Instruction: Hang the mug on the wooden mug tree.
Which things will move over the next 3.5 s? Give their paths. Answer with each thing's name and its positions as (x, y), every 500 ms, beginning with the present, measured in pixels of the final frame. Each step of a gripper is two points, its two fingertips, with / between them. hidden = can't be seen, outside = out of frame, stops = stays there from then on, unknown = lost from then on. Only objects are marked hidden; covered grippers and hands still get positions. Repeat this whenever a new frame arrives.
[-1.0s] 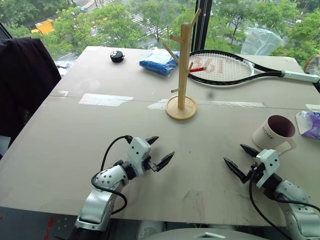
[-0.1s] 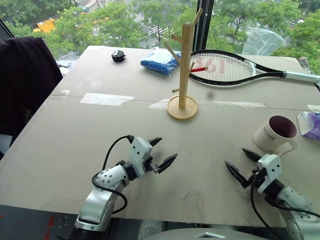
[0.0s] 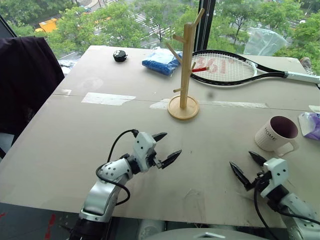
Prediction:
pale pink HOME mug: (274, 134) (274, 134) (274, 134) (260, 124) (235, 96) (205, 82) (194, 83) (188, 89)
left gripper: (167, 133)/(182, 149) (190, 126)/(199, 150) (195, 128)/(202, 154) (185, 121)/(196, 143) (167, 110)/(187, 125) (158, 100)/(182, 113) (158, 103)/(182, 116) (155, 113)/(178, 125)
right gripper: (230, 161)/(249, 151) (266, 151)/(292, 153) (281, 149)/(295, 151) (272, 126)/(276, 124) (246, 87)/(249, 83) (212, 65)/(213, 61) (201, 69)/(204, 61) (211, 82)/(219, 58)

